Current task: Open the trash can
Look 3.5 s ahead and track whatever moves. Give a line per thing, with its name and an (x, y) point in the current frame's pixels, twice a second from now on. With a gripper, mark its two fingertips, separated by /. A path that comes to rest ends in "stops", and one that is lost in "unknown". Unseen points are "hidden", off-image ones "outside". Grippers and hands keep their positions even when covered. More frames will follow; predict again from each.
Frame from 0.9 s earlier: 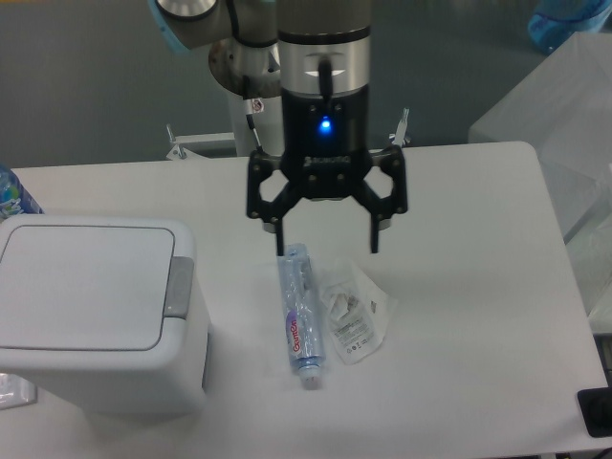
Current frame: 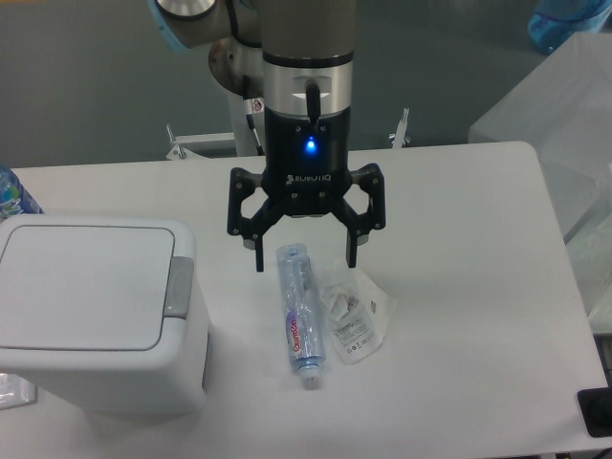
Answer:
white trash can lid: (82, 286) (82, 286) (82, 286) (82, 286) (82, 286) (82, 286) (31, 272) (10, 267)
gripper: (352, 261)/(268, 265) (319, 276)/(237, 283) (287, 288)/(211, 294) (266, 288)/(190, 292) (258, 288)/(183, 292) (259, 289)/(185, 293) (259, 290)/(185, 294) (290, 282)/(207, 286)

